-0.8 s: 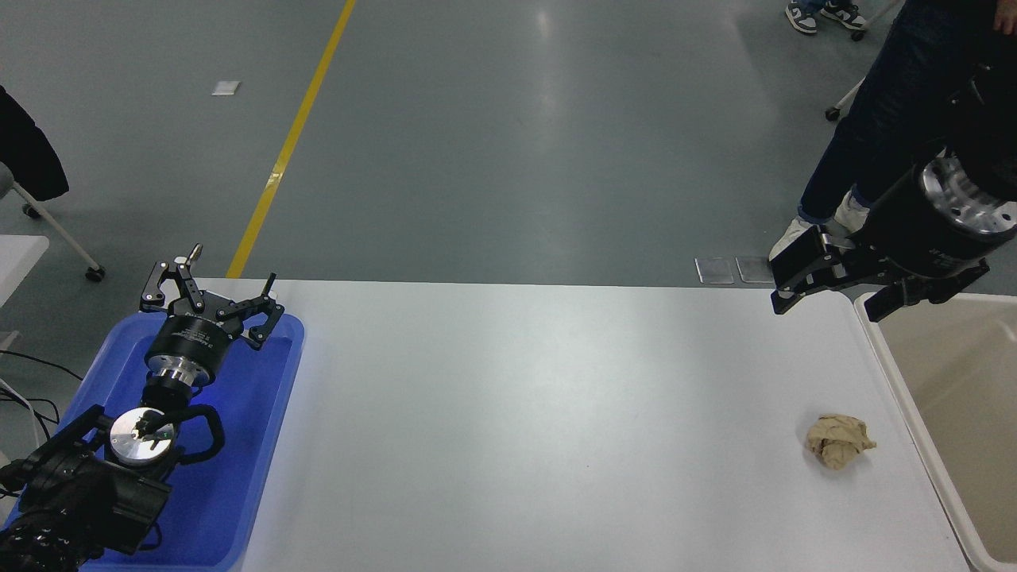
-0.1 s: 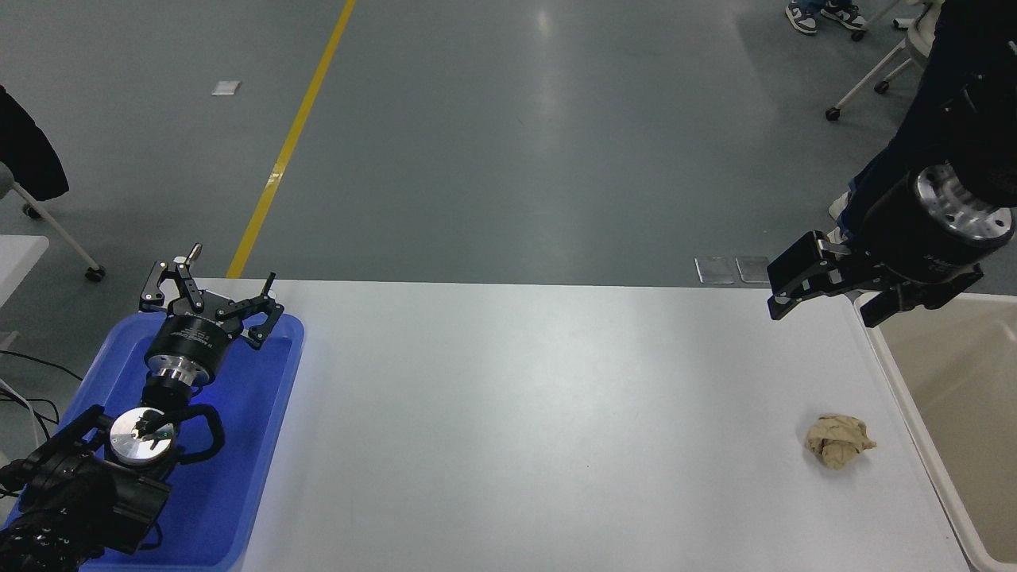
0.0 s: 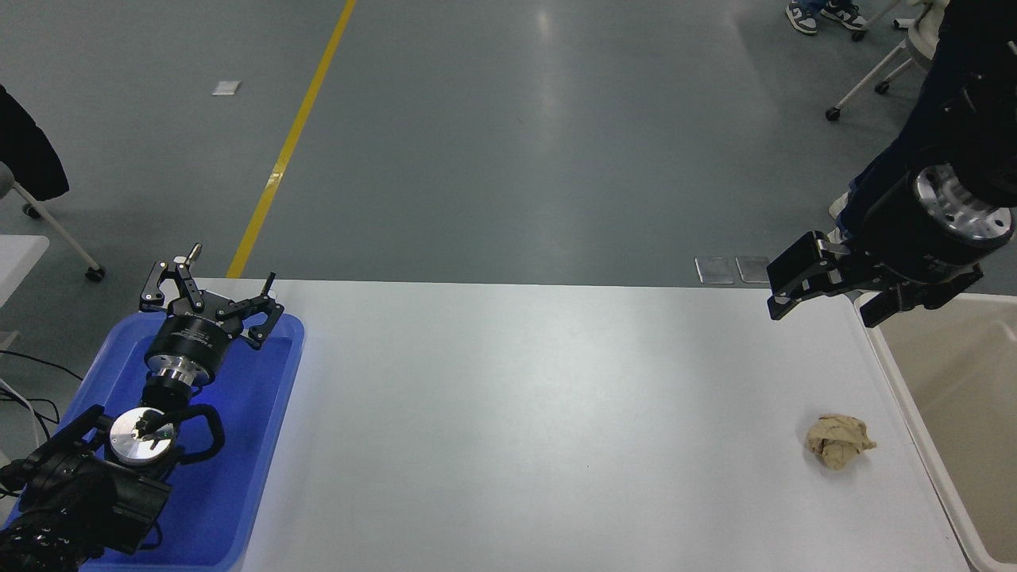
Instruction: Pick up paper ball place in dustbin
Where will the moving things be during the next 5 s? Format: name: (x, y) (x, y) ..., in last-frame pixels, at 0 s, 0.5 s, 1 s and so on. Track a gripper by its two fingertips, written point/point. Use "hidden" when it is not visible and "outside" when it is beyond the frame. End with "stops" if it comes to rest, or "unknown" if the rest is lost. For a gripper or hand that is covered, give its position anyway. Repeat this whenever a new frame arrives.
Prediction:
crumpled brown paper ball: (839, 440) (839, 440) (839, 440) (839, 440) (839, 440) (839, 440) (839, 440) (839, 440) (837, 439) (845, 427) (872, 358)
robot's right gripper: (777, 310)/(863, 318) (779, 309)/(865, 317) (792, 304)/(879, 309) (841, 267)/(929, 275) (862, 240)/(941, 261) (872, 314)/(946, 339) (853, 373)/(921, 398) (832, 408)/(898, 437) (826, 431)/(857, 444) (839, 434)/(839, 434) (867, 369)/(867, 369)

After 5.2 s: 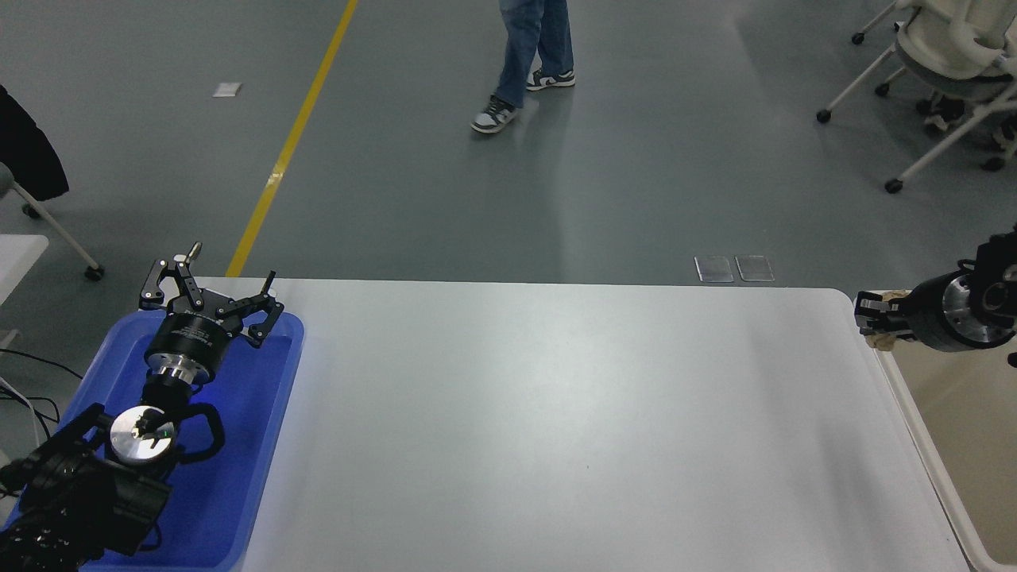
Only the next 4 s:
crumpled brown paper ball: (885, 321) (932, 245) (974, 210) hidden hidden hidden hidden hidden hidden
robot's right gripper: (875, 338)/(875, 338) (927, 253)/(927, 253) (962, 216)/(962, 216) outside outside outside outside (1009, 385)/outside (949, 286)/(955, 347)

